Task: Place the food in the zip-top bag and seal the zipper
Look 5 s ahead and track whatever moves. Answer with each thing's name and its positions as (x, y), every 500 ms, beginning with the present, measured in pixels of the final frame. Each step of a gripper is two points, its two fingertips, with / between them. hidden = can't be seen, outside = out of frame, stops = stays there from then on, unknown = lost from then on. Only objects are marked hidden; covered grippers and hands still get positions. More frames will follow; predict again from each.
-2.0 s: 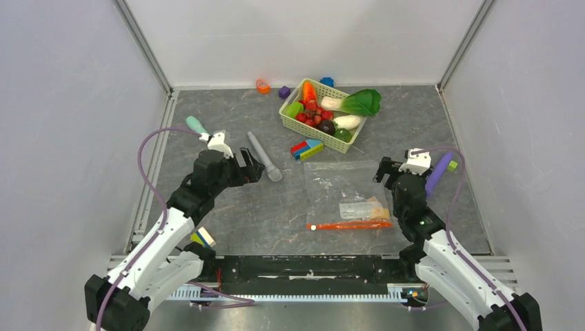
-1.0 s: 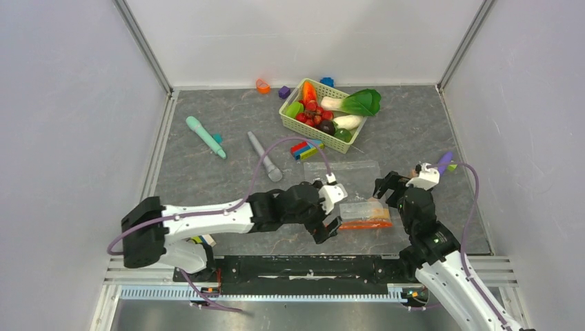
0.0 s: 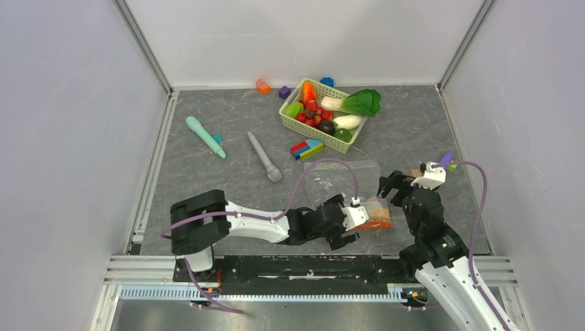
clear zip-top bag with orange zipper: (347, 195) (347, 195) (342, 188) (305, 181) (266, 175) (260, 184) (270, 193) (271, 196) (277, 199) (278, 197) (274, 195)
robot's left gripper: (337, 211)/(348, 236) (341, 210)/(349, 226) (345, 211)/(345, 211) (317, 191)/(317, 191) (248, 178)/(248, 178) (273, 197)/(273, 197) (285, 198)/(285, 198) (281, 203)/(281, 203) (273, 200)/(273, 200) (246, 191)/(246, 191) (255, 194)/(255, 194)
robot's right gripper: (381, 178)/(406, 183) (384, 177)/(411, 183) (383, 180)/(409, 185) (386, 178)/(411, 183) (365, 184)/(388, 184) (350, 189)/(369, 188) (316, 211)/(330, 202) (288, 192)/(305, 186) (294, 203)/(299, 201) (307, 209)/(307, 209) (309, 212)/(315, 207)

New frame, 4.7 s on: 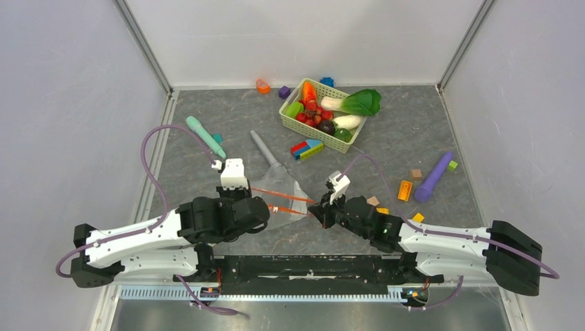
clear zip-top bag with orange zipper: (278, 197) (270, 193) (263, 189) (255, 177) (257, 176) (262, 181) stops
bunch of red toy fruit: (314, 113) (314, 113) (314, 113) hidden hidden hidden (313, 109) (313, 98) (313, 88) (303, 120) (292, 154)
gray toy microphone: (269, 155) (274, 152) (279, 149) stops
robot's left gripper: (245, 190)/(245, 190) (258, 194)/(258, 194) (245, 188)/(245, 188) (227, 176)/(227, 176) (247, 174)/(247, 174) (256, 175)/(256, 175) stops
robot's right gripper: (310, 207)/(310, 207) (296, 207)/(315, 189) (308, 156)/(334, 143) (299, 126)/(320, 112) (299, 117)/(316, 107) (302, 115)/(314, 108) (309, 108)/(310, 107) (314, 94)/(315, 93) (319, 75)/(321, 74) (311, 138)/(313, 137) (298, 167)/(299, 165)

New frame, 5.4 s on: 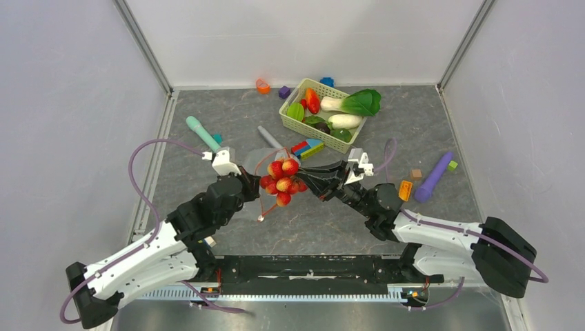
clear zip-top bag with orange zipper: (265, 183) (268, 184) (271, 185) (273, 185) (279, 187) (288, 190) stops
bunch of red toy fruit: (283, 180) (283, 179) (285, 183) (281, 192) (286, 191) (293, 185) (296, 183) (290, 187) (284, 191) stops
robot's left gripper: (259, 177)/(259, 177) (265, 178)/(265, 178) (264, 178)/(264, 178) (267, 179)/(267, 179) (282, 186)/(282, 186) (289, 188)/(289, 188) (289, 189)/(289, 189) (281, 185)/(281, 185) (270, 181)/(270, 181) (271, 182)/(271, 182) (275, 184)/(275, 184)
robot's right gripper: (295, 171)/(296, 169) (292, 169)/(293, 167) (298, 174)/(299, 173) (284, 186)/(285, 185) (288, 182)/(290, 181) (295, 173)/(297, 173) (300, 169)/(310, 169) (293, 179)/(316, 171) (312, 166)/(340, 160) (338, 136)/(367, 136) (341, 105)/(368, 105)

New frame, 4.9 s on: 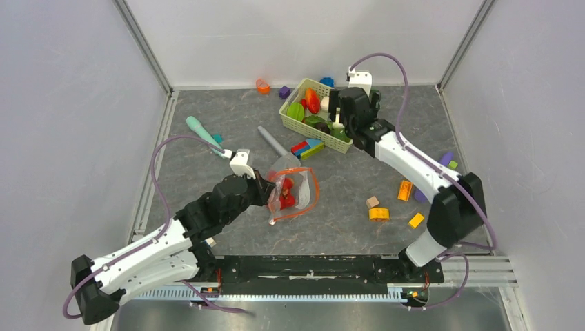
bunch of red toy fruit: (284, 192) (285, 192) (285, 191) (284, 191) (284, 191) (284, 191) (284, 191) (286, 193) (286, 193) (286, 194) (281, 203)
toy bok choy: (353, 102) (353, 103) (350, 105) (349, 109) (359, 123) (357, 102) (337, 165) (344, 190) (345, 205) (345, 200) (329, 193)
pale green basket: (324, 114) (324, 114) (324, 114) (326, 116) (339, 126) stops
white toy vegetable: (345, 121) (345, 121) (345, 121) (346, 123) (353, 138) stops
orange-red toy pepper: (312, 101) (312, 101) (312, 101) (314, 102) (329, 109) (334, 112) stops
light green toy starfruit: (295, 112) (295, 112) (295, 112) (298, 112) (310, 116) stops
dark purple toy fruit: (322, 128) (322, 128) (322, 128) (323, 129) (330, 138) stops
round green toy fruit: (343, 135) (343, 135) (343, 135) (343, 138) (346, 150) stops
robot's left gripper: (274, 183)/(274, 183) (278, 186)/(278, 186) (280, 186)/(280, 186) (281, 186)/(281, 186) (281, 186)/(281, 186) (280, 185)/(280, 185) (279, 186)/(279, 186) (281, 188)/(281, 188) (282, 188)/(282, 188) (291, 193)/(291, 193) (307, 198)/(307, 198)
robot's right gripper: (338, 108)/(366, 109) (364, 103)/(385, 91) (356, 107)/(371, 91) (357, 109)/(359, 106) (366, 129)/(366, 129) (373, 112)/(373, 111) (355, 170)/(355, 170) (360, 193)/(361, 193) (361, 206)/(361, 206) (359, 201)/(359, 201) (344, 192)/(344, 192)

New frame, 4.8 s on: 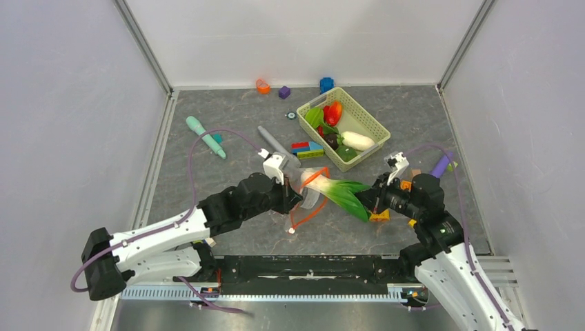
clear zip-top bag with orange zipper: (294, 198) (284, 200) (282, 202) (280, 214) (280, 211) (283, 200) (281, 199) (279, 200) (281, 201) (293, 200) (296, 195)
bunch of red toy fruit: (283, 199) (277, 212) (275, 215) (269, 229) (268, 224) (274, 203) (272, 207) (269, 213) (270, 211) (283, 207) (284, 203)
toy bok choy: (338, 191) (311, 196) (307, 195) (300, 206) (297, 204) (300, 197) (298, 198) (296, 200) (297, 199) (304, 193) (305, 191)
robot's left gripper: (302, 197)/(302, 197) (311, 200)/(311, 200) (304, 199)/(304, 199) (305, 223)/(305, 223) (309, 224)/(309, 224) (299, 218)/(304, 222) (263, 182)/(290, 188) (278, 174)/(305, 180) (297, 177)/(297, 177) (315, 187)/(315, 187) (316, 191)/(316, 191)
robot's right gripper: (352, 195)/(352, 195) (322, 198)/(322, 198) (317, 195)/(317, 195) (313, 205)/(313, 205) (310, 206)/(311, 206) (310, 197)/(310, 197) (304, 205)/(304, 205) (302, 208)/(302, 208) (303, 206)/(303, 206) (308, 191)/(308, 191) (310, 193)/(313, 192)

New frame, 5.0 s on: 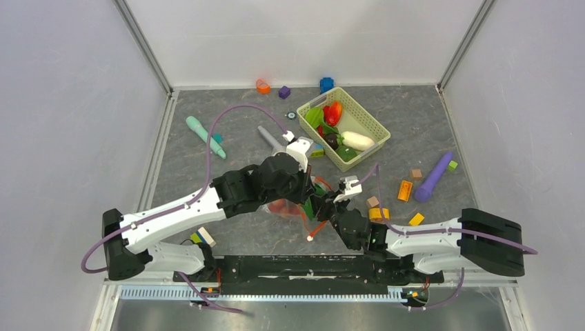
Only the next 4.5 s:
clear zip-top bag with orange zipper: (296, 195) (290, 194) (296, 194) (303, 195) (307, 195) (308, 194) (306, 194) (293, 194) (281, 193) (268, 193)
bunch of red toy fruit: (284, 203) (282, 203) (284, 202) (287, 201) (289, 197) (290, 196) (288, 196) (277, 195) (266, 195) (255, 195)
toy bok choy: (305, 191) (298, 184) (307, 186) (317, 189) (319, 186) (320, 185) (318, 185) (302, 190) (286, 194) (270, 198)
robot's left gripper: (315, 190)/(315, 190) (299, 172)/(299, 172) (299, 171)/(300, 171) (297, 171)/(323, 180) (311, 202)/(336, 218) (319, 207)/(343, 219) (318, 203)/(337, 211) (318, 201)/(318, 201) (289, 183)/(289, 183) (245, 169)/(245, 169)
robot's right gripper: (309, 193)/(313, 192) (297, 206)/(315, 193) (311, 202)/(331, 188) (334, 197)/(358, 192) (350, 200)/(374, 201) (357, 201)/(380, 204) (356, 202)/(380, 205) (356, 202)/(380, 204) (352, 180)/(381, 181) (345, 155)/(372, 153)

